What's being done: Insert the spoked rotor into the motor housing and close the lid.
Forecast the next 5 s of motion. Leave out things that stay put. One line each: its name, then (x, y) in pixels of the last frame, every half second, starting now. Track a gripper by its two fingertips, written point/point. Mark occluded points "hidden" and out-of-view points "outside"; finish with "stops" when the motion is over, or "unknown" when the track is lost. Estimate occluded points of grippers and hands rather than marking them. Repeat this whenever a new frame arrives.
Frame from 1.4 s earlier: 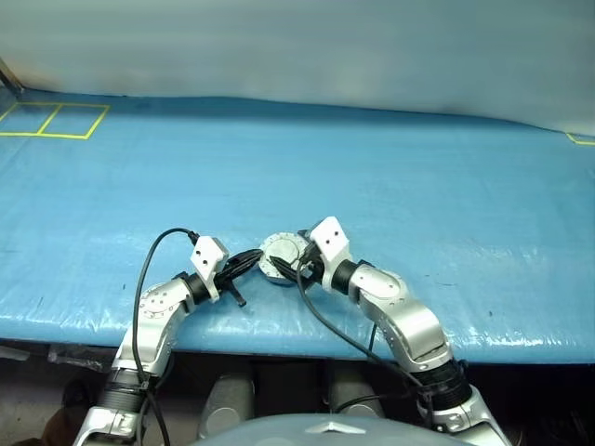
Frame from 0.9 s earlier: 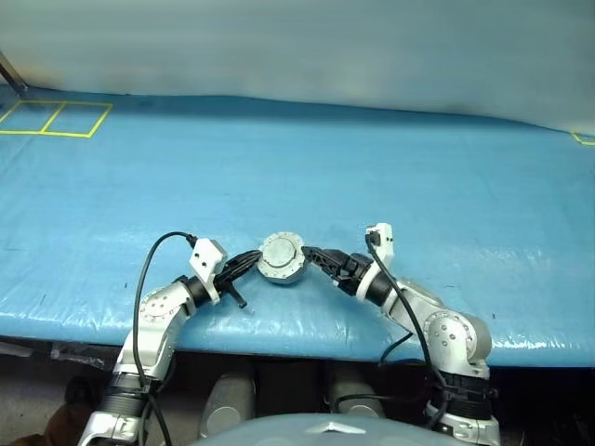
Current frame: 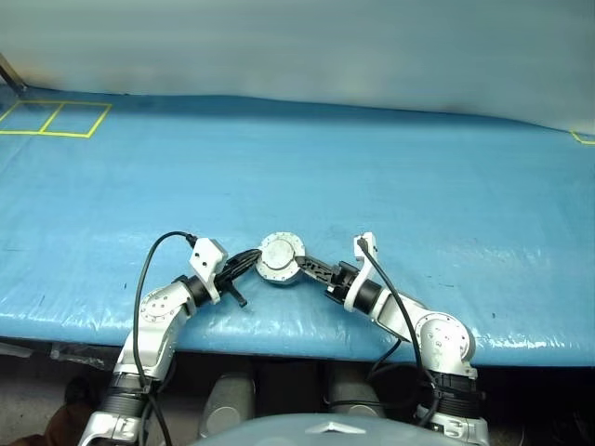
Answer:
round silver motor housing: (281, 257) (295, 234) (297, 209) (274, 212) (264, 226) (245, 232) (196, 210) (178, 208) (184, 207) (179, 209) (178, 209)
left gripper: (262, 252)/(259, 250) (259, 235)/(252, 236) (262, 221)/(253, 226) (271, 211)/(263, 219) (276, 207)/(267, 219) (252, 213)/(246, 227) (198, 190)/(197, 210) (177, 185)/(179, 201) (140, 186)/(139, 193) (251, 238)/(233, 216) (296, 261)/(273, 228)
right gripper: (295, 257)/(298, 266) (312, 230)/(313, 243) (319, 203)/(319, 219) (297, 203)/(299, 220) (288, 216)/(291, 230) (295, 208)/(298, 220) (293, 208)/(297, 219) (290, 211)/(294, 221) (296, 216)/(314, 216) (316, 235)/(341, 218) (324, 242)/(351, 219)

